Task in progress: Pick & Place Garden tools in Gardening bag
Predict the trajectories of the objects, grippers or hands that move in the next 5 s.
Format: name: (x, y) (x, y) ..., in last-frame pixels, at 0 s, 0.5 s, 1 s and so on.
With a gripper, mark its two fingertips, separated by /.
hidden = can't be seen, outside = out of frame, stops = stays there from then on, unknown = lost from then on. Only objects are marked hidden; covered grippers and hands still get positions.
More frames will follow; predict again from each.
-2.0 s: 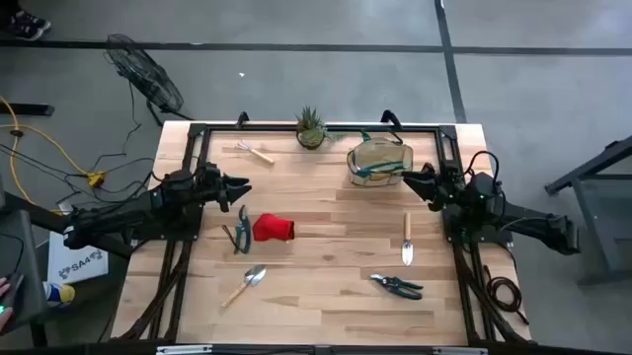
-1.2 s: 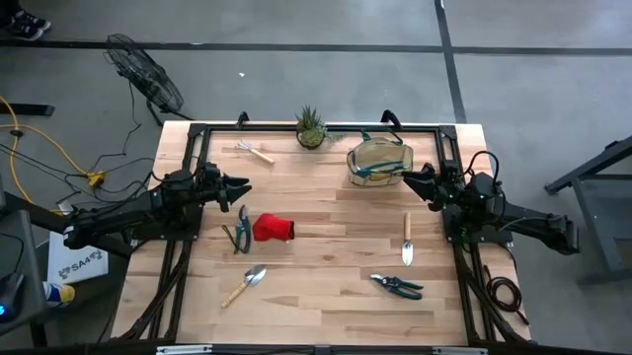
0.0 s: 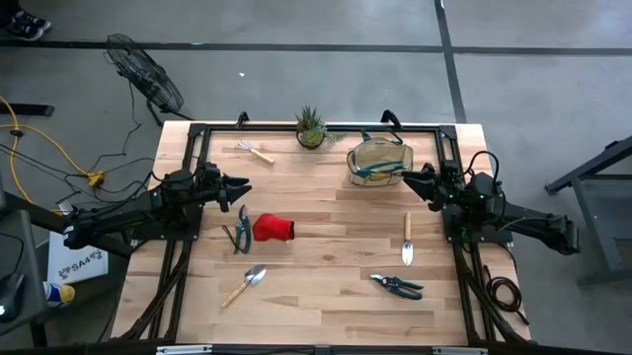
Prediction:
robot's right gripper: (403, 179)/(402, 173) (403, 179)/(402, 173) (403, 179)/(402, 173) (404, 178)/(402, 173) (404, 184)/(401, 178) (408, 185)/(405, 179) (407, 201)/(405, 192) (403, 237)/(400, 229) (413, 291)/(410, 283) (422, 296)/(422, 287) (421, 293)/(422, 283)

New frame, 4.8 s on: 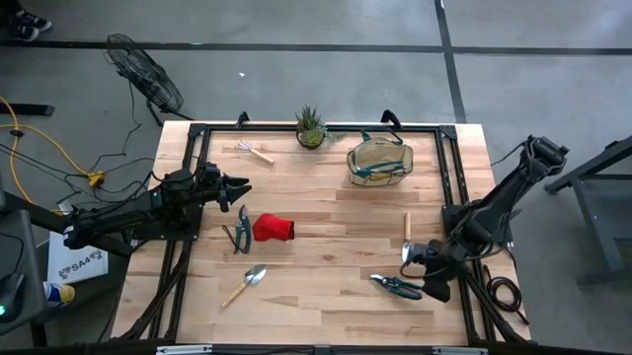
teal pruning snips: (398, 286) (398, 286) (398, 286) (398, 286) (401, 283) (400, 298) (390, 279) (383, 255) (386, 228) (380, 206) (369, 191)
robot's right gripper: (423, 291)/(424, 282) (423, 305)/(422, 295) (418, 305)/(417, 295) (415, 306)/(415, 298) (414, 303)/(414, 300) (415, 324)/(415, 322) (398, 317)/(399, 316) (389, 276)/(388, 275) (390, 253)/(389, 251) (380, 233)/(379, 232) (368, 208)/(367, 207)

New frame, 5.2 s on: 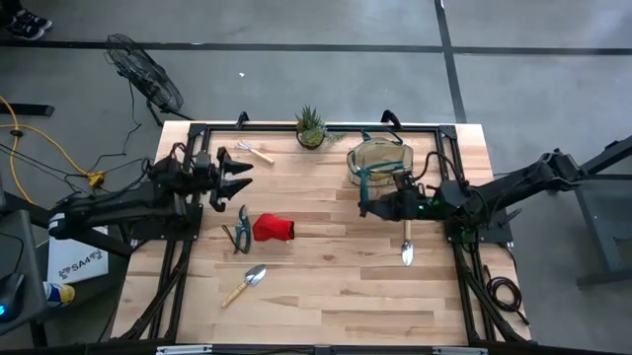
teal pruning snips: (363, 187) (354, 186) (357, 182) (358, 182) (358, 183) (358, 183) (357, 183) (357, 183) (356, 179) (353, 170) (351, 165)
robot's left gripper: (255, 167)/(254, 180) (297, 172)/(292, 190) (326, 190)/(322, 206) (348, 193)/(344, 206) (358, 196)/(354, 207) (359, 194)/(356, 202) (360, 196)/(359, 199) (360, 196)/(359, 198) (359, 190)/(359, 193) (356, 178)/(356, 180) (356, 173)/(356, 176)
robot's right gripper: (359, 205)/(358, 206) (352, 196)/(351, 197) (355, 185)/(354, 186) (356, 188)/(355, 190) (356, 189)/(355, 190) (356, 189)/(355, 190) (356, 191)/(355, 192) (357, 192)/(353, 194) (358, 195)/(352, 198) (365, 202)/(358, 204) (393, 191)/(385, 190)

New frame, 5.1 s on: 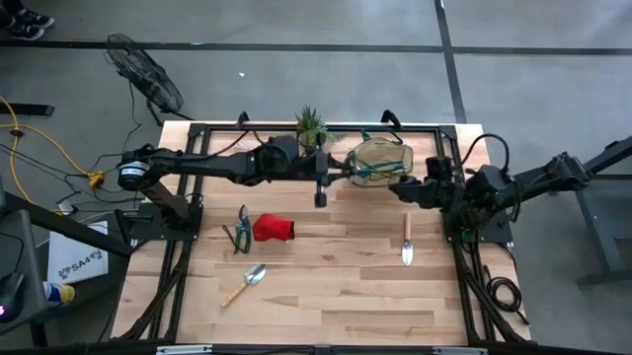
teal pruning snips: (351, 164) (345, 145) (344, 141) (344, 137) (332, 137) (328, 139) (339, 141) (346, 145) (349, 150) (352, 154) (353, 155)
robot's left gripper: (355, 168)/(355, 171) (349, 147)/(349, 150) (353, 155)/(353, 157) (350, 138)/(350, 141) (336, 145)/(336, 148) (327, 139)/(327, 141) (339, 142)/(339, 144) (351, 144)/(351, 147) (352, 150)/(352, 152) stops
robot's right gripper: (398, 188)/(391, 187) (414, 185)/(406, 182) (419, 175)/(413, 172) (416, 164)/(412, 160) (414, 158)/(412, 156) (412, 155)/(411, 153) stops

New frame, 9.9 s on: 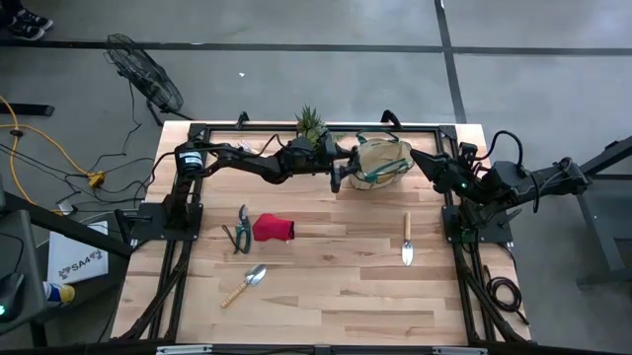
robot's left gripper: (358, 155)/(361, 167) (357, 157)/(360, 174) (353, 158)/(355, 174) (349, 151)/(352, 169) (350, 153)/(352, 164) (358, 154)/(358, 154) (361, 149)/(361, 149) (359, 144)/(359, 144) (347, 141)/(347, 141) (321, 146)/(321, 146) (291, 169)/(291, 169)

